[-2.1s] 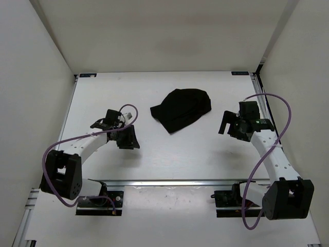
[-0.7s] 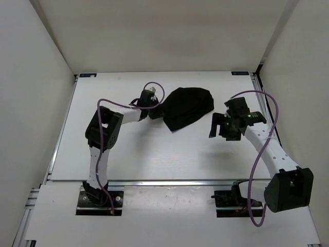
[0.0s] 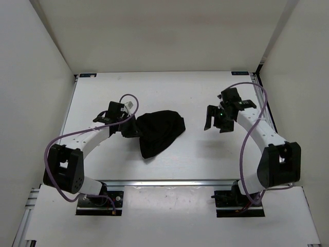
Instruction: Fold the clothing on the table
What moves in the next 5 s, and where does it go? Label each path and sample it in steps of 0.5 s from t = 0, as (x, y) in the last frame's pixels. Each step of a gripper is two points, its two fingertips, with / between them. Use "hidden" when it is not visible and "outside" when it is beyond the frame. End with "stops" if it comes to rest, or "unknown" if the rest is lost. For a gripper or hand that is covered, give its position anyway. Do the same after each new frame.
black garment: (158, 132) (155, 134) (155, 135) (160, 129) (166, 124) (166, 124) (178, 117) (186, 117) (190, 124) (196, 117) (201, 109)
robot's left gripper: (141, 135)/(143, 135) (146, 105)/(153, 105) (151, 119)/(151, 119) (171, 93)/(171, 93) (154, 98)/(154, 98) (151, 117)/(151, 117) (149, 117)/(149, 117) (147, 121)/(147, 121) (178, 128)/(179, 128) (177, 132)/(178, 132) (165, 133)/(167, 133)
robot's right gripper: (205, 129)/(219, 131) (181, 123)/(195, 121) (193, 124)/(204, 124) (199, 124)/(207, 125) (201, 124)/(214, 127) (186, 113)/(187, 113) (177, 78)/(177, 78) (196, 146)/(203, 144) (206, 122)/(213, 123) (202, 116)/(209, 117) (205, 120)/(205, 120)

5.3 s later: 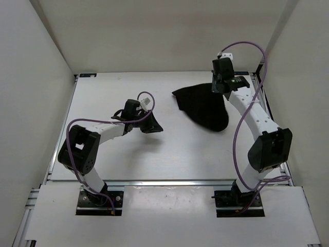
black garment: (204, 105) (189, 105) (194, 121) (196, 125) (199, 123) (203, 120) (198, 121) (178, 133) (178, 133) (179, 134) (188, 125)
robot's left gripper: (161, 130)/(163, 130) (159, 131)/(160, 130) (156, 132)/(158, 131) (168, 131)/(170, 130) (175, 121)/(183, 120) (180, 127)/(180, 127) (189, 107)/(189, 107) (150, 146)/(151, 145) (148, 145)/(151, 144) (153, 148)/(158, 147) (166, 138)/(166, 138)
robot's right gripper: (219, 88)/(219, 88) (175, 92)/(175, 92) (216, 118)/(218, 118) (209, 127)/(218, 129) (202, 125)/(208, 125) (214, 129)/(219, 130) (224, 132)/(230, 134) (210, 135)/(217, 136) (199, 141)/(205, 143) (199, 143)/(204, 145) (204, 143)/(209, 145)

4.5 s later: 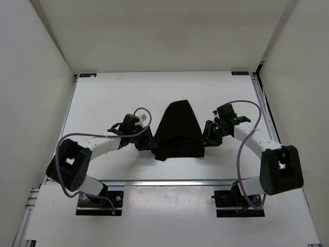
black garment: (179, 134) (188, 125) (184, 122) (182, 121) (189, 121) (192, 121) (192, 121) (179, 117) (175, 116) stops
robot's left gripper: (153, 148)/(158, 147) (164, 141)/(164, 141) (158, 124)/(158, 124) (157, 131)/(157, 131) (148, 131)/(153, 129) (146, 135)/(153, 131) (160, 139)/(168, 134) (160, 138)/(168, 134) (146, 117)/(153, 116) (143, 124)/(150, 123) (144, 127)/(150, 126)
robot's right gripper: (199, 143)/(204, 145) (204, 144)/(209, 146) (211, 140)/(217, 142) (204, 132)/(209, 135) (211, 125)/(211, 125) (210, 122)/(212, 122) (219, 134)/(219, 134) (190, 136)/(190, 136) (192, 137)/(192, 137) (205, 140)/(206, 140) (207, 142)/(207, 142)

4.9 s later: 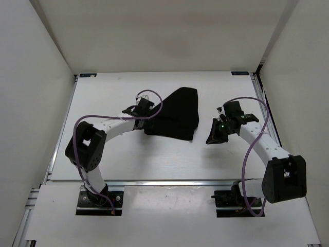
black garment: (175, 116) (180, 114) (188, 110) (178, 114) (165, 124) (163, 128) stops
robot's left gripper: (144, 126)/(150, 126) (150, 128)/(150, 128) (193, 108)/(193, 108) (152, 117)/(152, 117) (145, 153)/(145, 153) (145, 157)/(145, 157) (145, 156)/(145, 156) (146, 153)/(146, 153) (145, 152)/(145, 152) stops
robot's right gripper: (207, 142)/(207, 142) (208, 143)/(208, 143) (216, 140)/(217, 141) (220, 142)/(220, 142) (203, 138)/(206, 140) (178, 122)/(178, 122) (157, 128)/(157, 128) (168, 132)/(168, 132) (163, 134)/(163, 134) (169, 131)/(169, 131) (187, 130)/(187, 130)

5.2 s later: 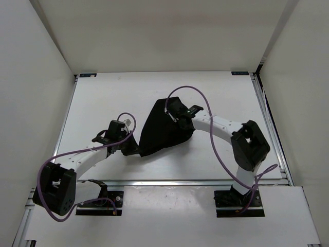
black garment: (166, 128) (165, 128) (165, 129) (165, 129) (165, 129) (165, 129) (171, 132) (178, 135) (185, 138) (187, 131) (189, 123)
robot's left gripper: (142, 151)/(142, 151) (141, 153)/(141, 153) (141, 153)/(141, 153) (141, 152)/(141, 152) (141, 152)/(141, 152) (141, 152)/(141, 152) (141, 151)/(141, 151) (147, 137)/(147, 137) (153, 136)/(153, 136) (152, 146)/(152, 146) (153, 127)/(153, 127)
robot's right gripper: (190, 132)/(190, 132) (204, 145)/(205, 145) (194, 126)/(199, 130) (189, 132)/(193, 137) (189, 131)/(192, 137) (187, 134)/(189, 137) (194, 140)/(194, 140) (202, 137)/(202, 137) (213, 141)/(213, 141) (207, 168)/(207, 168) (216, 146)/(216, 146)

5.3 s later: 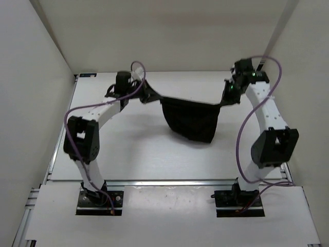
black garment: (191, 118) (189, 112) (187, 126) (191, 116) (192, 106) (194, 96) (190, 110) (187, 127) (191, 122) (190, 131) (190, 135)
robot's left gripper: (163, 98)/(163, 98) (155, 91)/(155, 91) (154, 139)/(154, 139) (161, 68)/(161, 68) (154, 74)/(154, 74) (153, 74)/(153, 74) (145, 92)/(145, 92) (159, 101)/(159, 101) (164, 102)/(164, 102) (161, 129)/(161, 129) (159, 140)/(159, 140)
robot's right gripper: (221, 106)/(221, 106) (227, 96)/(227, 96) (220, 144)/(220, 144) (233, 74)/(233, 74) (234, 82)/(234, 82) (234, 75)/(234, 75) (235, 97)/(235, 97) (221, 102)/(221, 102) (220, 105)/(220, 105) (217, 137)/(217, 137) (216, 148)/(216, 148)

